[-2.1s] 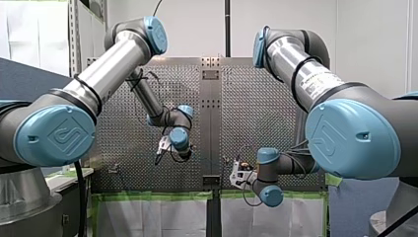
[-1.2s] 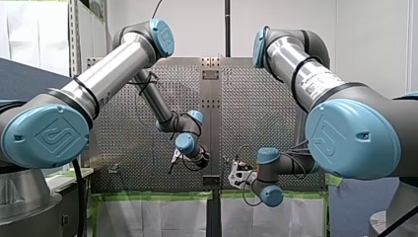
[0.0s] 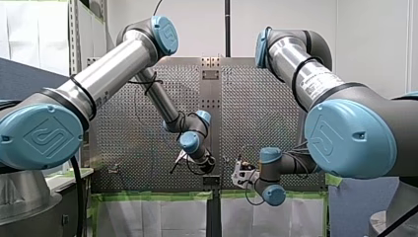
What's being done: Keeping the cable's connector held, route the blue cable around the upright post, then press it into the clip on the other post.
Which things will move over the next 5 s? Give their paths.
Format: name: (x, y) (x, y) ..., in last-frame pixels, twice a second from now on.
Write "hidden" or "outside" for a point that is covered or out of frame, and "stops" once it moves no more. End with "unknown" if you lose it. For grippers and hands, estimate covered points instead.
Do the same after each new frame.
robot's left gripper: (212, 169) (218, 169) (217, 166) (218, 172) (217, 169) (217, 169) (218, 170) (217, 172) (216, 179) (214, 177) (213, 175)
robot's right gripper: (247, 169) (247, 169) (252, 168) (262, 167) (268, 168) (268, 168) (260, 168) (256, 171) (251, 172) (248, 172) (247, 172)

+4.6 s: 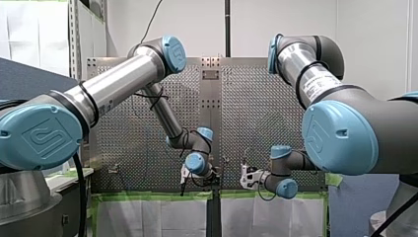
robot's left gripper: (214, 176) (213, 174) (212, 174) (215, 175) (215, 173) (216, 168) (218, 164) (220, 162) (219, 161) (218, 162) (216, 161)
robot's right gripper: (247, 172) (247, 172) (249, 171) (253, 169) (255, 164) (256, 161) (257, 159) (257, 158) (258, 164) (258, 163) (258, 160)

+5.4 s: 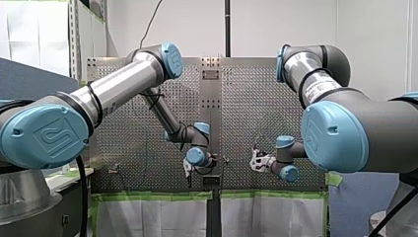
robot's left gripper: (214, 162) (214, 161) (212, 160) (216, 161) (216, 159) (218, 164) (223, 160) (223, 163) (223, 163) (222, 160) (217, 145)

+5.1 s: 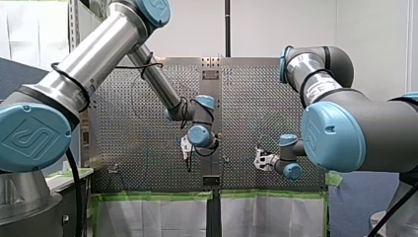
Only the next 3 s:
robot's left gripper: (216, 142) (206, 134) (199, 130) (192, 126) (185, 125) stops

